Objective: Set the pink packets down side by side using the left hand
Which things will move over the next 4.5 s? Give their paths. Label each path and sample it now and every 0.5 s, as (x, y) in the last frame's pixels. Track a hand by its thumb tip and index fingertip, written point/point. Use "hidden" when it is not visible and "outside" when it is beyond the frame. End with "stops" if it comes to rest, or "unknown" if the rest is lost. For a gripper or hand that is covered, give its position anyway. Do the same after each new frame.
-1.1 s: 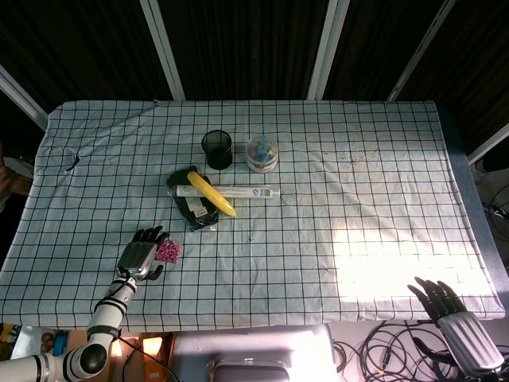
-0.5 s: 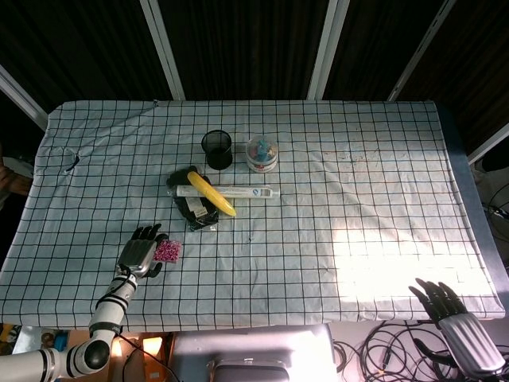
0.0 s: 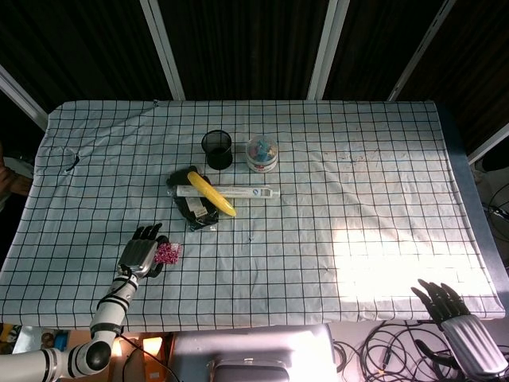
pink patterned packet: (163, 253) (150, 249) (117, 256) (111, 259) stops
pink patterned packet: (164, 252) (164, 252) (164, 252) (164, 252) (164, 252) (164, 252) (164, 253) (161, 257) (151, 268) (147, 280)
left robot hand: (161, 264)/(167, 240) (146, 261)/(152, 236) (115, 268)/(119, 239) (117, 270)/(121, 236) (139, 268)/(146, 236) (156, 266)/(164, 237) (159, 265)/(166, 239) (157, 268)/(163, 244) (147, 278)/(154, 253) (142, 291)/(150, 267)

